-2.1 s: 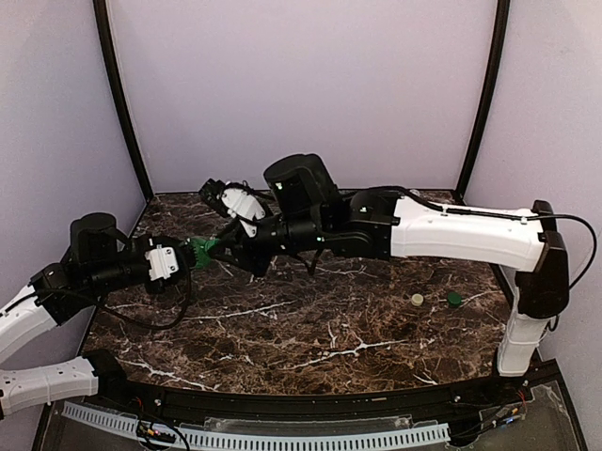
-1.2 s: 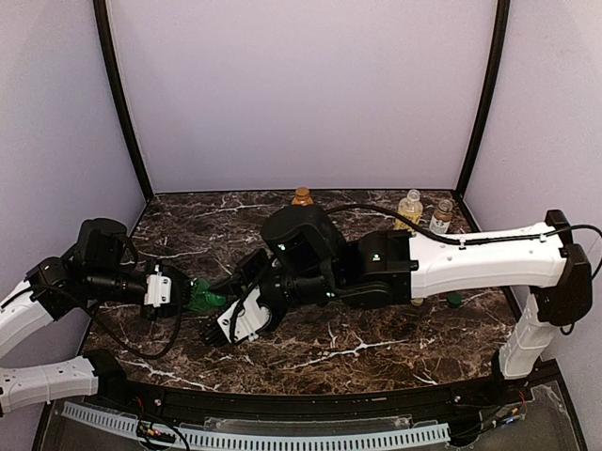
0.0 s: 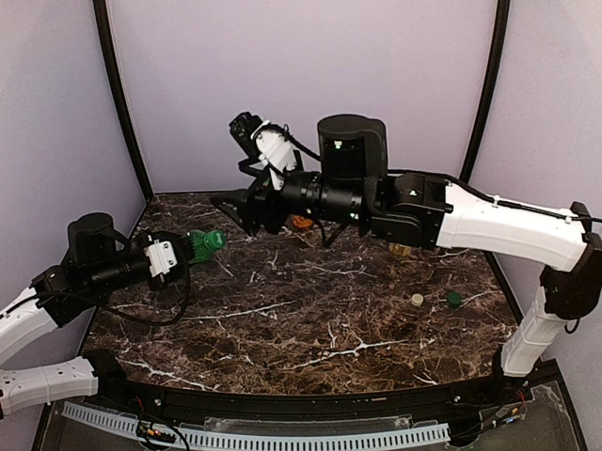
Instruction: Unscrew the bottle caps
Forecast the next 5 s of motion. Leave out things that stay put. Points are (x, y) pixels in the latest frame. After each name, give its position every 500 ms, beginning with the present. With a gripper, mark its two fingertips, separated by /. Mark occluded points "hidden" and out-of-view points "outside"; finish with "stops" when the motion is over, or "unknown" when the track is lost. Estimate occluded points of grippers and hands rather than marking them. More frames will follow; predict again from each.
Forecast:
green plastic bottle: (195, 247) (192, 242) (192, 242) (194, 258) (197, 276) (199, 294) (198, 298) (195, 282) (193, 275) stops
small bright green cap: (215, 240) (214, 232) (214, 231) (218, 254) (222, 278) (227, 298) (255, 256) (286, 207) hidden hidden hidden
robot's left gripper: (192, 237)/(199, 258) (189, 231)/(197, 251) (189, 230)/(197, 251) (189, 231)/(197, 251) (205, 270)/(206, 293) (207, 278)/(207, 301) (200, 294)/(199, 315) (194, 268)/(198, 290) stops
robot's right gripper: (211, 203)/(237, 170) (200, 225)/(224, 216) (205, 231)/(225, 225) (208, 236)/(217, 232) (225, 293)/(223, 279) (229, 304)/(223, 291) (241, 279)/(235, 267) (315, 241)/(322, 235) (354, 308)/(362, 304) (368, 308)/(376, 306) (357, 307)/(379, 301)

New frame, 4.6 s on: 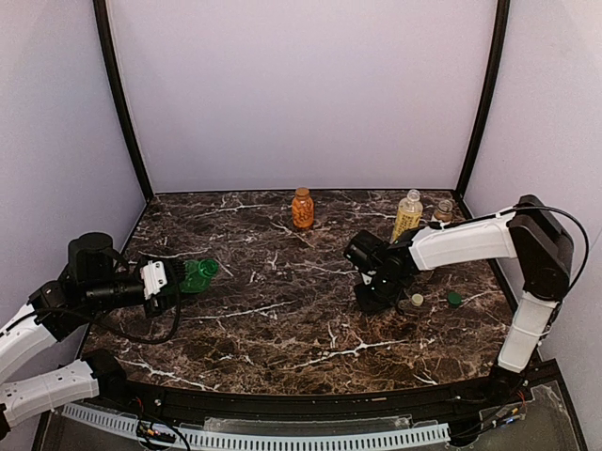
green plastic bottle: (193, 275) (192, 274) (190, 275) (188, 277) (189, 273) (266, 239) (334, 229) (360, 239) stops
robot's left gripper: (192, 270)/(197, 291) (192, 270)/(197, 291) (200, 266)/(202, 288) (201, 269)/(200, 293) (200, 262)/(199, 298) (190, 239)/(198, 292) stops
robot's right gripper: (367, 308)/(375, 305) (354, 305)/(378, 298) (243, 258)/(258, 217) (187, 270)/(185, 239) (184, 260)/(183, 245) (240, 210)/(246, 201) (348, 209)/(357, 207) (355, 212)/(363, 211) (357, 212)/(365, 211) (359, 213)/(367, 211) (358, 215)/(370, 213)

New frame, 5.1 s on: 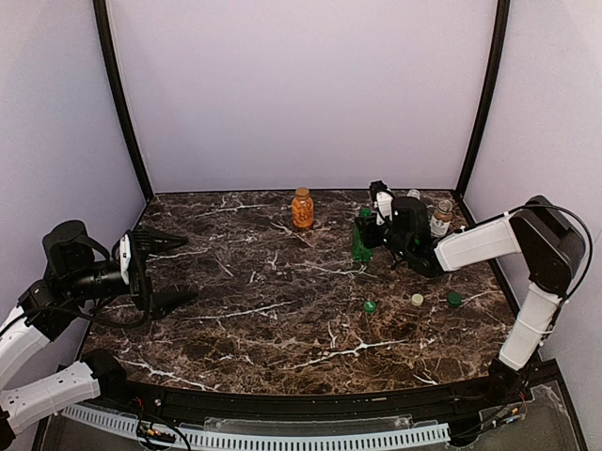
orange juice bottle: (302, 209) (302, 209) (302, 209) (302, 209) (302, 209) (301, 208) (284, 204) (233, 190) (196, 222) (185, 241) (180, 238)
orange-gold cap: (302, 192) (302, 192) (302, 192) (302, 192) hidden hidden hidden (226, 159) (203, 192) (189, 211) (189, 212)
robot's left gripper: (187, 240)/(197, 292) (187, 240)/(196, 292) (188, 243)/(198, 294) (175, 254)/(197, 281) (174, 254)/(197, 280) (173, 253)/(196, 279) (174, 252)/(196, 279) (171, 232)/(191, 268) (181, 231)/(194, 272) (185, 236)/(192, 264) (182, 233)/(191, 259)
robot's right gripper: (357, 219)/(371, 216) (347, 220)/(377, 212) (334, 177)/(365, 168) (297, 171)/(323, 167) (293, 196)/(316, 190) (295, 199)/(311, 194) (291, 199)/(301, 195) (231, 162)/(241, 155) (190, 209)/(199, 199) (179, 229)/(186, 218) (178, 229)/(197, 210)

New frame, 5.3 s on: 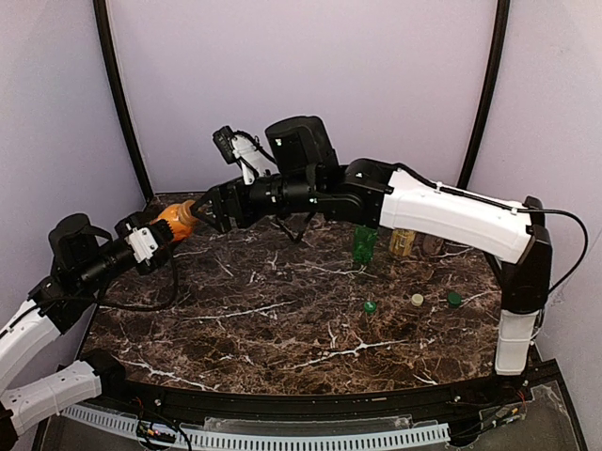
orange juice bottle: (175, 222) (172, 212) (171, 211) (170, 216) (175, 245) (185, 272) (188, 274) (188, 259) (185, 240) (182, 235) (182, 235)
orange-gold cap: (192, 211) (196, 212) (196, 212) (195, 214) (196, 225) hidden (209, 267) (207, 249) (203, 229) (201, 223) (202, 224)
robot's left gripper: (167, 211)/(182, 238) (162, 195)/(172, 217) (163, 196)/(172, 217) (164, 201)/(174, 228) (176, 233)/(184, 264) (187, 263)/(190, 294) (189, 265)/(192, 296) (188, 253)/(193, 283) (176, 224)/(188, 251) stops
robot's right gripper: (194, 210)/(222, 197) (187, 211)/(211, 206) (191, 215)/(202, 214) (190, 220)/(200, 213) (200, 255)/(203, 236) (212, 281)/(204, 263) (214, 286)/(196, 257) (219, 278)/(214, 217) (199, 200)/(225, 191) (191, 209)/(212, 210) (195, 220)/(209, 220)

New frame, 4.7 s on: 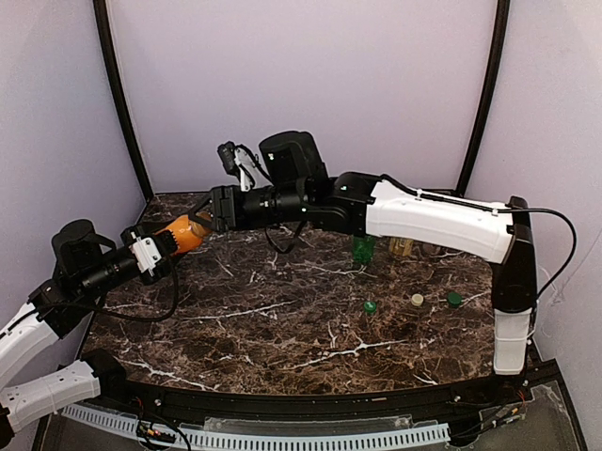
orange juice bottle: (182, 235) (182, 235) (182, 235) (185, 254) (188, 284) (190, 291) (189, 289) (189, 288) (189, 287) (191, 275) (189, 258)
orange-gold cap: (201, 224) (202, 224) (202, 224) (205, 244) hidden (210, 286) (210, 283) (212, 284) (212, 280) (211, 268) (208, 245)
robot's left gripper: (175, 222)/(188, 249) (175, 222)/(188, 248) (175, 222)/(188, 248) (183, 242)/(191, 272) (191, 277)/(193, 307) (189, 279)/(191, 308) (188, 277)/(190, 306) (191, 276)/(192, 307) (191, 276)/(193, 306) (191, 266)/(194, 296) (188, 246)/(196, 275)
robot's right gripper: (191, 216)/(210, 217) (194, 220)/(209, 221) (195, 222)/(207, 222) (198, 254)/(203, 238) (214, 298)/(204, 279) (215, 294)/(202, 283) (214, 290)/(202, 280) (217, 293)/(207, 283) (217, 292)/(205, 276) (215, 293)/(197, 250) (205, 251)/(216, 181)

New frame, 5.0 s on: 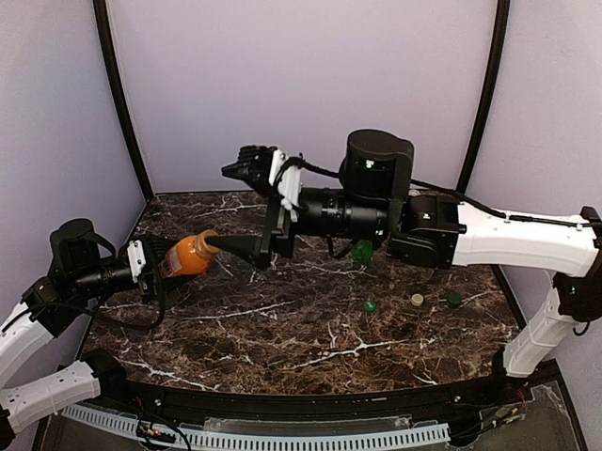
orange juice bottle: (189, 256) (187, 248) (187, 248) (188, 249) (190, 274) (189, 292) (190, 283) (191, 267) stops
orange-gold cap: (208, 243) (204, 235) (205, 235) (207, 238) (212, 265) (211, 272) hidden hidden hidden hidden (313, 307)
robot's left gripper: (188, 245)/(196, 274) (184, 236)/(194, 264) (184, 236)/(194, 265) (185, 237)/(195, 265) (189, 256)/(196, 285) (194, 285)/(194, 315) (192, 276)/(195, 305) (190, 257)/(198, 284) stops
robot's right gripper: (207, 239)/(223, 175) (192, 217)/(223, 206) (192, 227)/(224, 218) (200, 235)/(213, 232) (202, 268)/(207, 251) (199, 319)/(190, 300) (228, 215)/(232, 195) (294, 268)/(307, 264) (312, 311)/(324, 307) (301, 308)/(328, 301) (246, 280)/(268, 251)

